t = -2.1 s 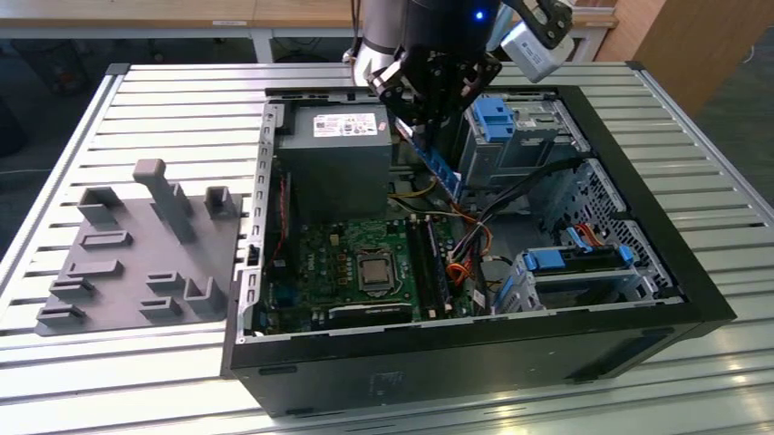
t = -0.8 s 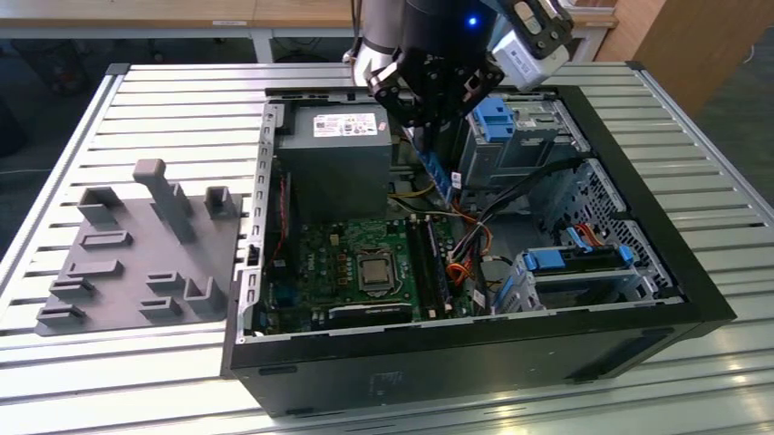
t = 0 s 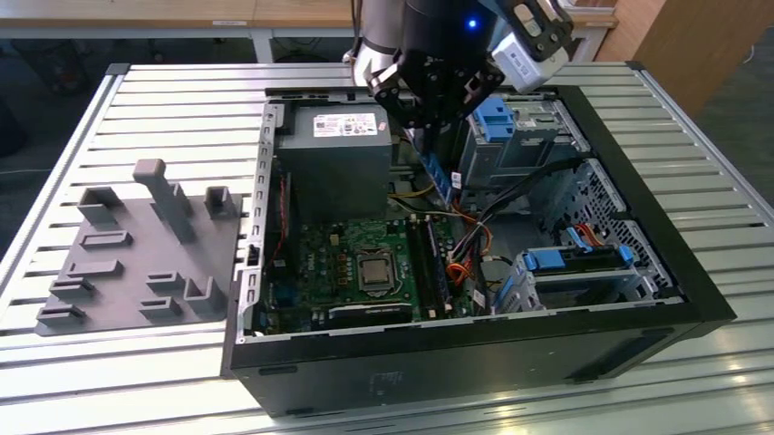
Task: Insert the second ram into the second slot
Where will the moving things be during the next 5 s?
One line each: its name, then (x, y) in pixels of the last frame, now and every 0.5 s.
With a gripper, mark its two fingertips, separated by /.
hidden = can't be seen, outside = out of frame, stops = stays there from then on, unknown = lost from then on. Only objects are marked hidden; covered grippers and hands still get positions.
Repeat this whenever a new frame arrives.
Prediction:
blue RAM stick: (431, 167) (431, 168) (431, 169) (431, 171) (431, 172) (431, 174) (430, 175) (430, 177) stops

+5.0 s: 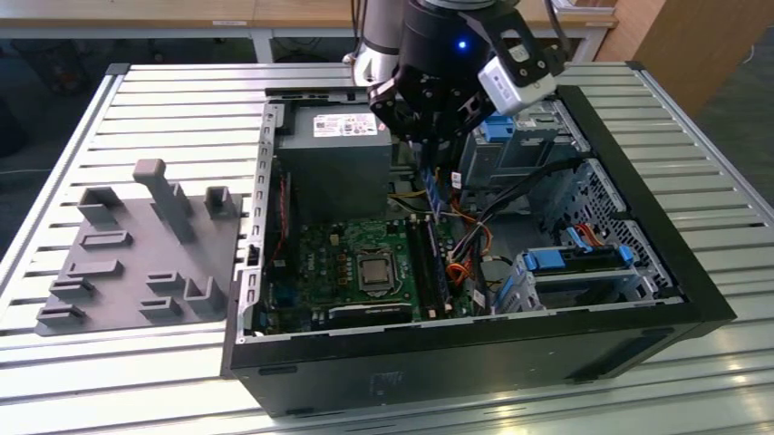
blue RAM stick: (429, 182) (429, 186) (429, 190) (429, 196) (429, 199) (429, 203) (429, 205) (429, 207) stops
gripper: (429, 164)/(426, 164) (428, 166)/(426, 166) (428, 169)/(425, 170) (427, 174)/(425, 174) (427, 178)/(425, 178) (427, 181)/(425, 181) (427, 183)/(424, 183) (427, 184)/(424, 185) stops

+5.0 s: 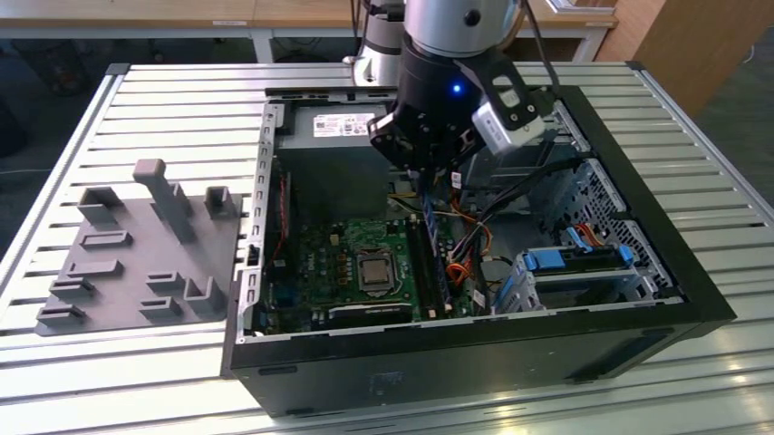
blue RAM stick: (428, 211) (428, 213) (428, 215) (427, 217) (427, 218) (427, 219) (427, 220) (427, 222) (427, 224) stops
gripper: (426, 189)/(424, 190) (426, 191)/(423, 191) (426, 192)/(423, 192) (425, 195)/(422, 195) (425, 196)/(422, 196) (425, 196)/(422, 196) (425, 197)/(422, 197) (425, 200)/(422, 200) (425, 201)/(423, 201) stops

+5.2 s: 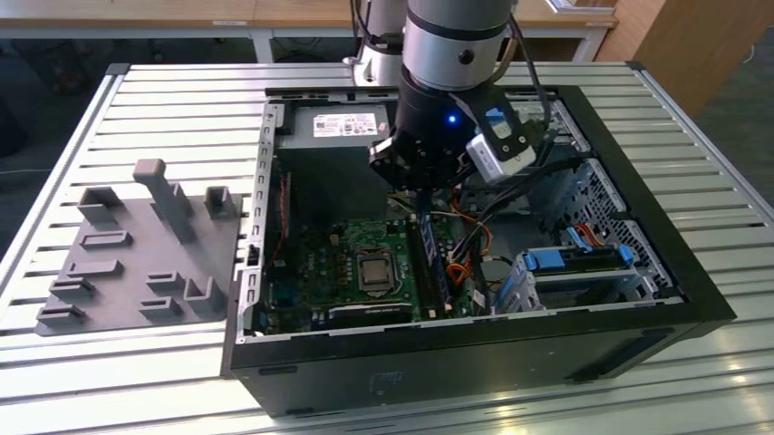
blue RAM stick: (426, 230) (426, 231) (426, 232) (426, 233) (426, 234) (425, 235) (424, 237) (424, 240) stops
gripper: (423, 207)/(421, 207) (423, 208)/(421, 209) (423, 210)/(420, 210) (423, 210)/(420, 211) (422, 211)/(420, 211) (422, 212)/(420, 212) (422, 215)/(419, 216) (421, 219)/(419, 219) (420, 222)/(418, 222) stops

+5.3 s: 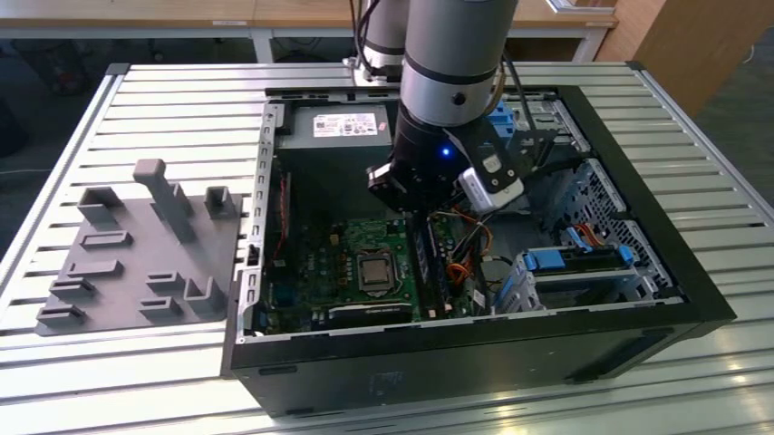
blue RAM stick: (423, 247) (423, 248) (423, 249) (423, 250) (423, 251) (423, 253) (423, 256) (423, 259) stops
gripper: (420, 226)/(417, 226) (420, 227)/(418, 227) (420, 229)/(417, 229) (419, 230)/(417, 230) (419, 231)/(417, 231) (419, 233)/(417, 233) (419, 237)/(417, 237) (419, 240)/(417, 240) stops

